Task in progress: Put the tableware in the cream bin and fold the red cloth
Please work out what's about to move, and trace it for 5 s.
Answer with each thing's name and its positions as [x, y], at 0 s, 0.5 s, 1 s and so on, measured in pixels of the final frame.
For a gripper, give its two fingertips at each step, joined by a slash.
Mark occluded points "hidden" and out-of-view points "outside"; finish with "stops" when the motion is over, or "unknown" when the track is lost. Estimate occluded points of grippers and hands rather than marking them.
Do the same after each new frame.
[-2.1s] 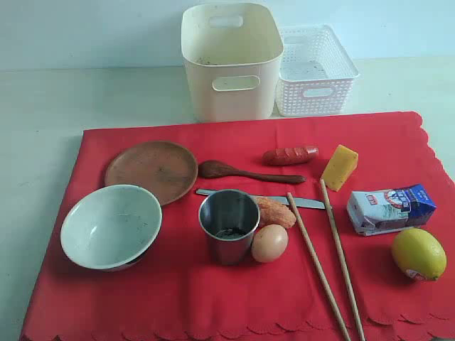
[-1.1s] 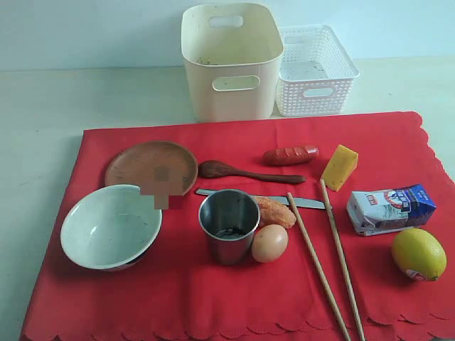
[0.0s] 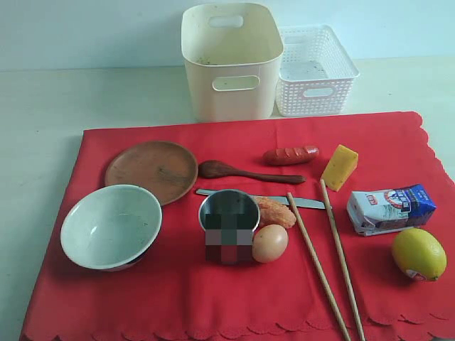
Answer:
red sausage: [291, 155] [291, 155] [291, 155] [291, 155] [291, 155] [291, 155] [290, 157] [294, 151] [297, 105] [297, 78] [295, 79]
robot's right gripper: outside outside outside [399, 117]/[400, 117] [319, 120]/[322, 120] [271, 144]/[290, 124] [281, 169]/[297, 144] [284, 168]/[294, 154] [283, 124]/[295, 111] [288, 47]/[307, 37] [297, 35]/[316, 31]

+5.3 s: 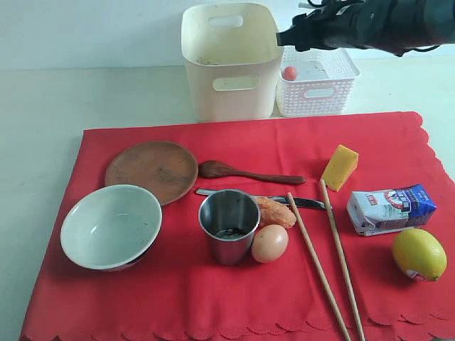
yellow cheese wedge: [340, 168] [340, 168] [340, 168] [340, 168] [340, 168] [340, 168] [339, 168] [339, 169] [339, 144] [337, 103] [331, 85]
robot's right gripper: [292, 34]/[323, 26] [287, 32]/[320, 26] [285, 43]/[320, 37] [313, 97]/[351, 92] [322, 133]/[368, 134] [316, 172]/[359, 174] [312, 164]/[355, 168] [321, 164]/[345, 167] [321, 147]/[345, 150] [321, 85]/[345, 89] [310, 44]/[333, 49]

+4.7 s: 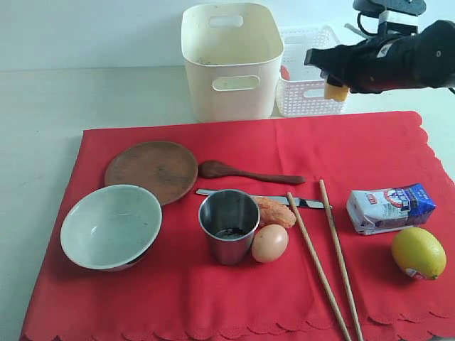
yellow cheese wedge: [336, 85] [328, 85] [319, 85] [310, 85] [307, 66] stops
yellow lemon: [419, 253] [419, 253] [419, 253] [419, 253] [419, 253] [419, 253] [419, 253] [419, 253] [419, 253] [419, 254] [417, 240]
robot's right gripper: [320, 70]/[345, 75] [302, 37]/[324, 43] [307, 44]/[327, 49] [303, 42]/[331, 49] [301, 51]/[333, 59] [316, 57]/[353, 60] [346, 71]/[389, 74] [390, 179]/[441, 185] [397, 240]/[454, 245] [386, 244]/[441, 249] [391, 242]/[439, 248]

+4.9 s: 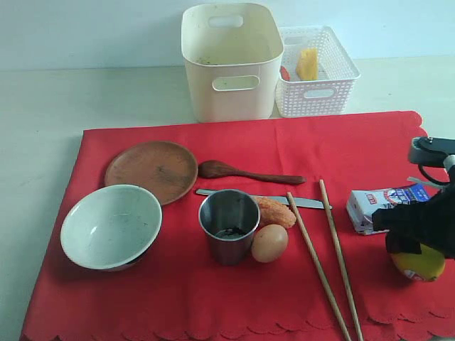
yellow lemon: [418, 256] [412, 173] [378, 100] [339, 75] [317, 57] [312, 64] [302, 79] [297, 88] [297, 88] [297, 88] hidden
robot's right gripper: [390, 245]/[437, 250] [385, 164]/[434, 174] [354, 86]/[396, 97] [320, 61]/[356, 70] [300, 45]/[331, 54] [296, 52]/[326, 60] [298, 47]/[331, 54] [316, 36]/[352, 42] [353, 53]/[356, 53] [300, 147]/[300, 147] [266, 189]/[284, 182]

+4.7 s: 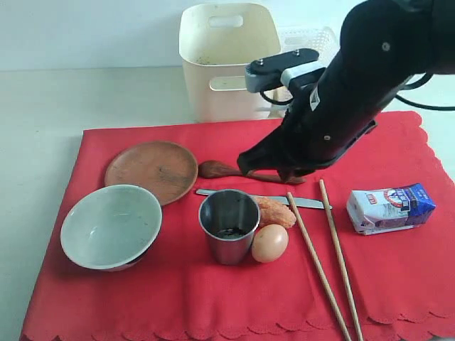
orange fried chicken piece: [272, 212] [272, 212] [272, 212] [271, 211] [281, 173] [296, 116] [312, 60] [320, 40] [321, 53] [317, 68] [313, 78]
steel cup: [229, 226] [227, 227] [219, 230] [214, 233] stops
robot's right gripper: [282, 174]/[283, 174] [257, 201]/[291, 187] [250, 221]/[284, 204] [250, 222]/[276, 206] [247, 207]/[272, 193] [245, 121]/[271, 107] [290, 56]/[317, 47] [313, 55]/[338, 51] [305, 56]/[329, 55] [298, 55]/[335, 54] [327, 48]/[371, 46]

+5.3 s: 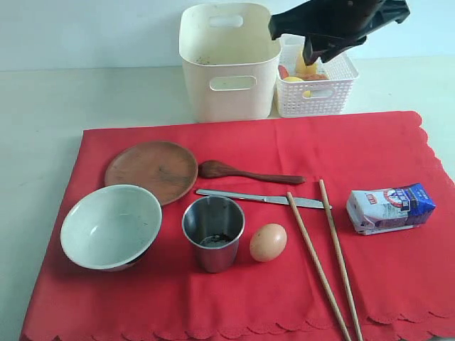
steel cup: [213, 233] [213, 233] [213, 233] [212, 232] [203, 228] stops
robot's right gripper: [308, 60]/[326, 58] [292, 132]/[292, 132] [273, 231]/[292, 221] [240, 234]/[289, 203] [236, 238]/[284, 207] [246, 247]/[293, 214] [246, 260]/[280, 232] [270, 227]/[309, 201] [308, 145]/[351, 129] [328, 80]/[369, 75] [302, 64]/[336, 61]

